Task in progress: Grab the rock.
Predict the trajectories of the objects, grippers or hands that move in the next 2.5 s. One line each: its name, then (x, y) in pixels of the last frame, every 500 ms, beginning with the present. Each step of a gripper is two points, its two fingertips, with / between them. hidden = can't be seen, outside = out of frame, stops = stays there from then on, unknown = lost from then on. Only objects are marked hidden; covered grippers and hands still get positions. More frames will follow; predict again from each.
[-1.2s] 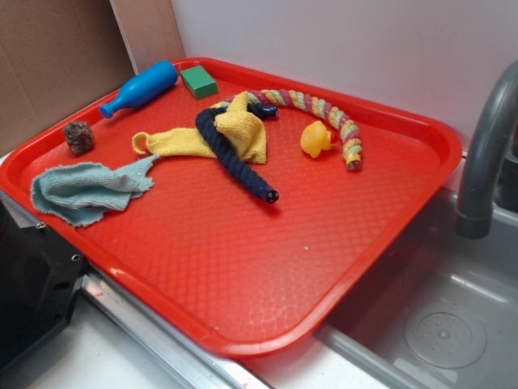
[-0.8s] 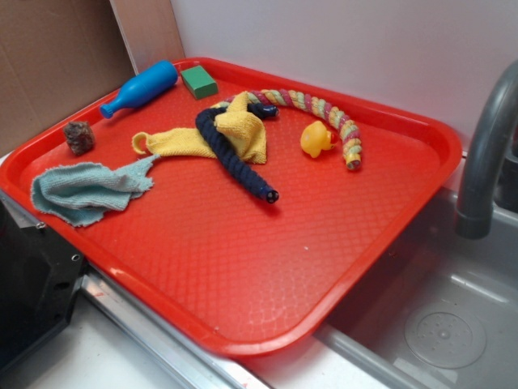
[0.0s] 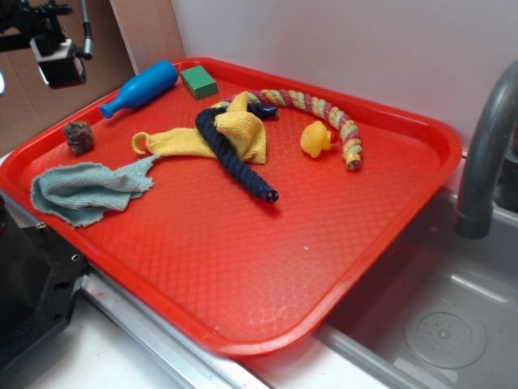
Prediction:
brown rock: (79, 137) (79, 137) (79, 137) (78, 129) (74, 89) (70, 49)
robot's right gripper: outside/(61, 84) (13, 119)/(72, 102) (41, 135)/(97, 121) (54, 144)/(107, 133) (61, 120)/(100, 114) (63, 51)/(105, 51)

